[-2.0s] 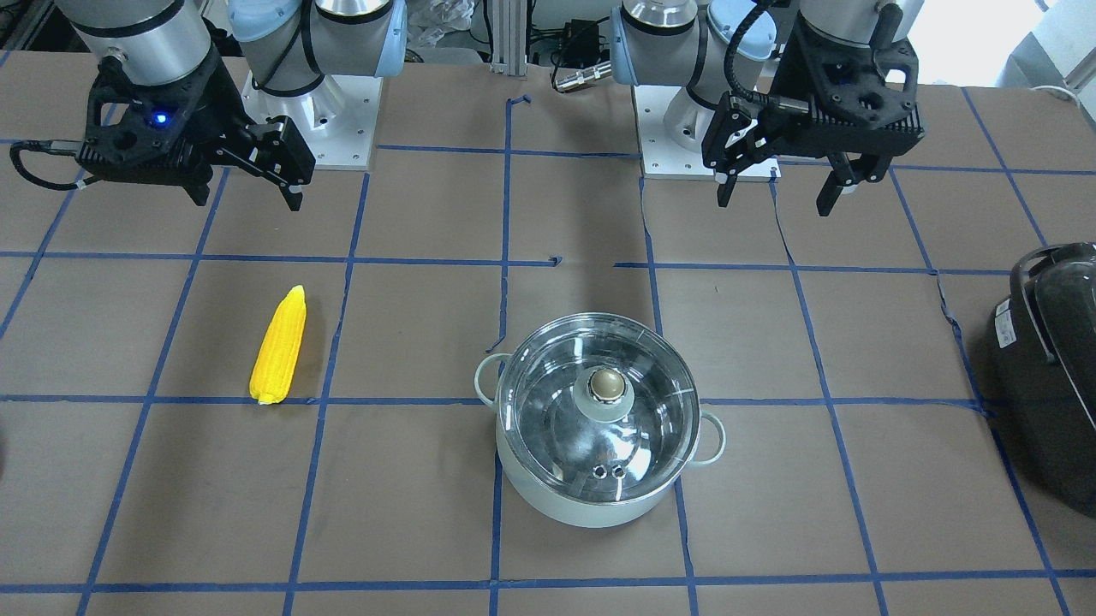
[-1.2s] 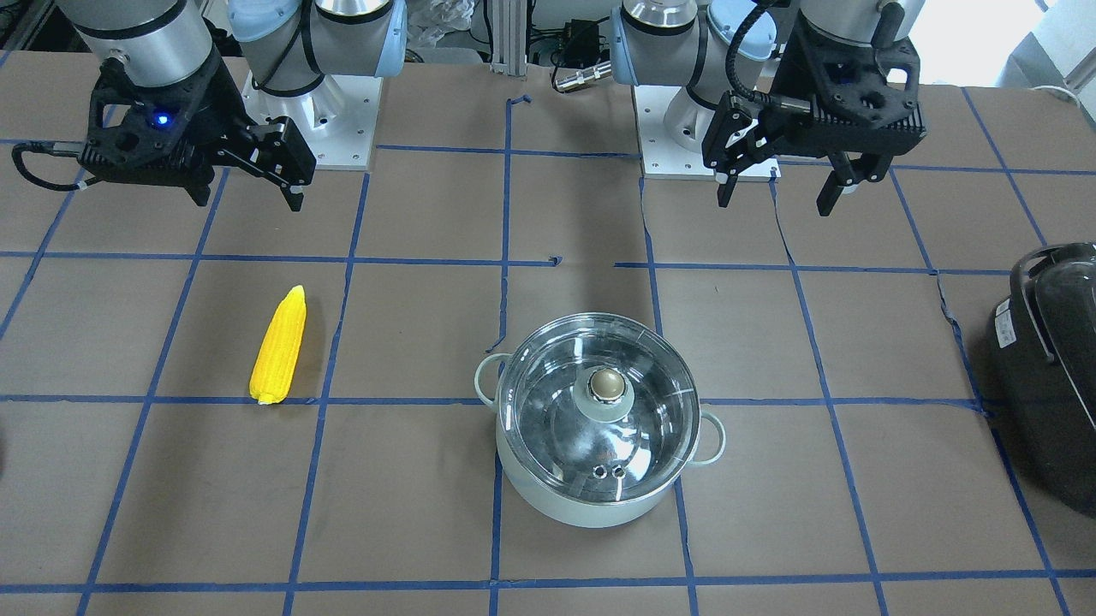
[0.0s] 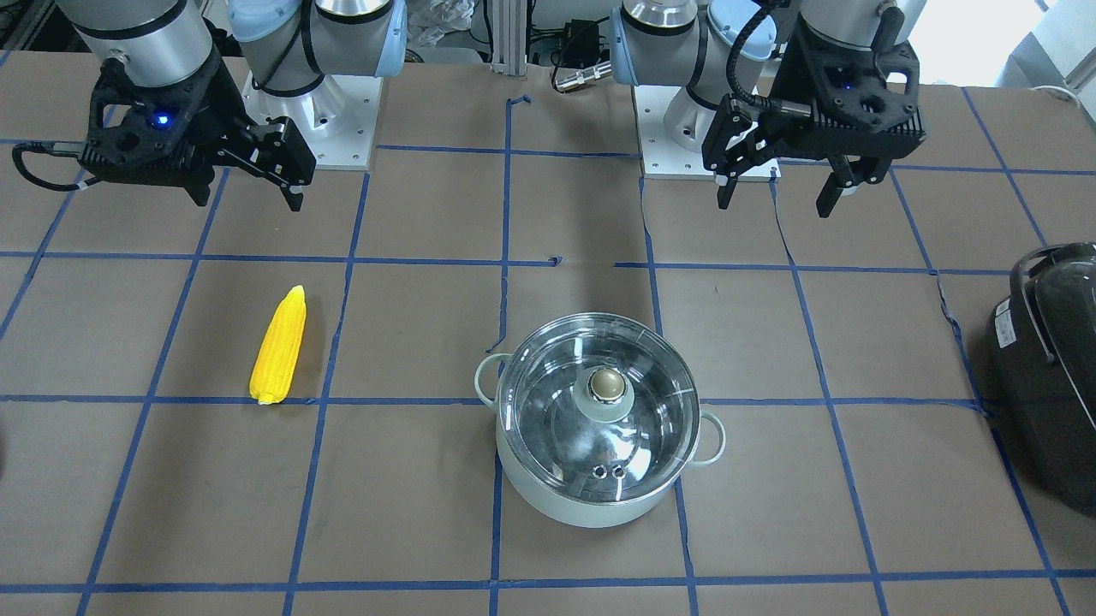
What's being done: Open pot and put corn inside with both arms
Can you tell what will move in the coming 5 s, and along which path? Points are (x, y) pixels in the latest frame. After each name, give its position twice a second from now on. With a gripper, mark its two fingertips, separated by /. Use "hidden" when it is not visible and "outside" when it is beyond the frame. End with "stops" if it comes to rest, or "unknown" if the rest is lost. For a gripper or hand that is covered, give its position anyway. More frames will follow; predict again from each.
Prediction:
glass pot lid: (598, 402) (598, 402) (598, 402) (598, 402) (598, 402) (597, 403) (596, 403) (625, 400) (732, 392) (835, 383) (890, 386)
robot's left gripper: (816, 212)/(725, 205) (816, 214)/(725, 206) (763, 254)/(675, 250) (683, 342)/(600, 340) (655, 386)/(579, 387) (635, 404)/(573, 405) (626, 403)/(576, 404) (624, 400)/(586, 400) (726, 382)/(687, 386) (885, 378)/(849, 380) (942, 390)/(909, 387)
robot's right gripper: (296, 206)/(210, 201) (297, 206)/(211, 201) (294, 206)/(208, 201) (293, 206)/(207, 201) (289, 212)/(203, 206) (238, 264)/(157, 254) (262, 320)/(192, 310) (299, 345)/(236, 339) (313, 354)/(252, 350) (304, 360)/(260, 356) (281, 375)/(257, 372)

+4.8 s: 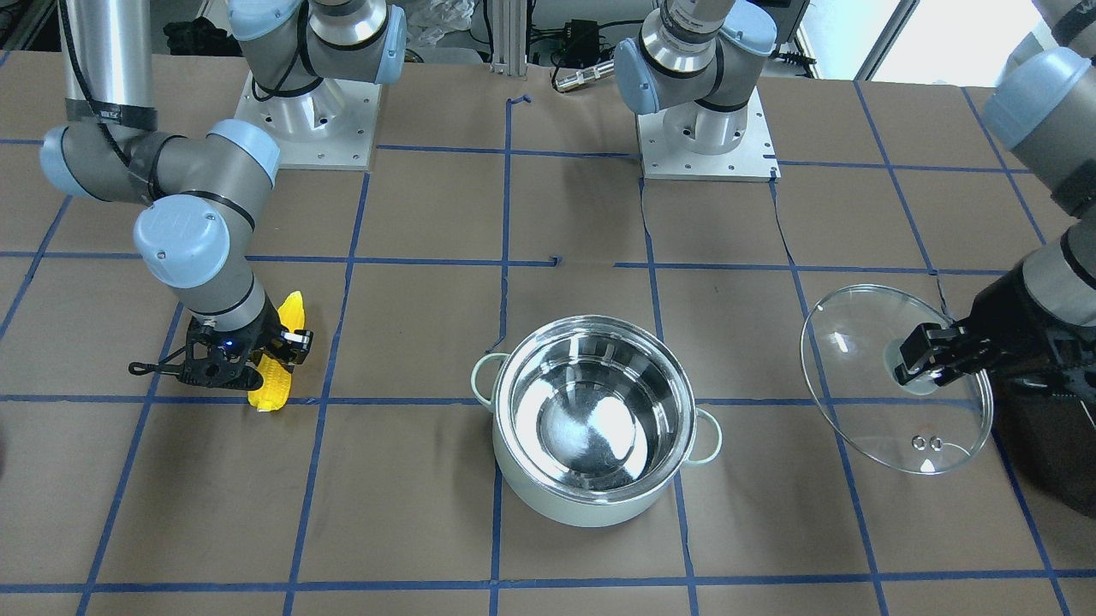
yellow corn cob: (277, 352) (314, 355) (351, 358) (481, 388) (551, 409) (586, 421) (581, 422) stops
glass pot lid: (896, 378) (878, 402) (861, 425) (853, 427) (847, 429) stops
robot's left gripper: (932, 381)/(899, 380) (931, 411)/(899, 408) (887, 431)/(854, 426) (876, 434)/(845, 429) (873, 431)/(842, 429) (872, 430)/(837, 426) (904, 421)/(839, 416) (900, 379)/(829, 374) (844, 319)/(761, 315) (784, 265)/(696, 258) (778, 212)/(689, 205)
robot's right gripper: (290, 367)/(265, 364) (280, 388)/(255, 384) (361, 375)/(331, 369) (504, 404)/(472, 397) (575, 412)/(546, 406) (605, 425)/(578, 421) (607, 412)/(563, 406) (607, 391)/(530, 380) (446, 356)/(355, 340) (292, 258)/(200, 246) (265, 219)/(176, 209)

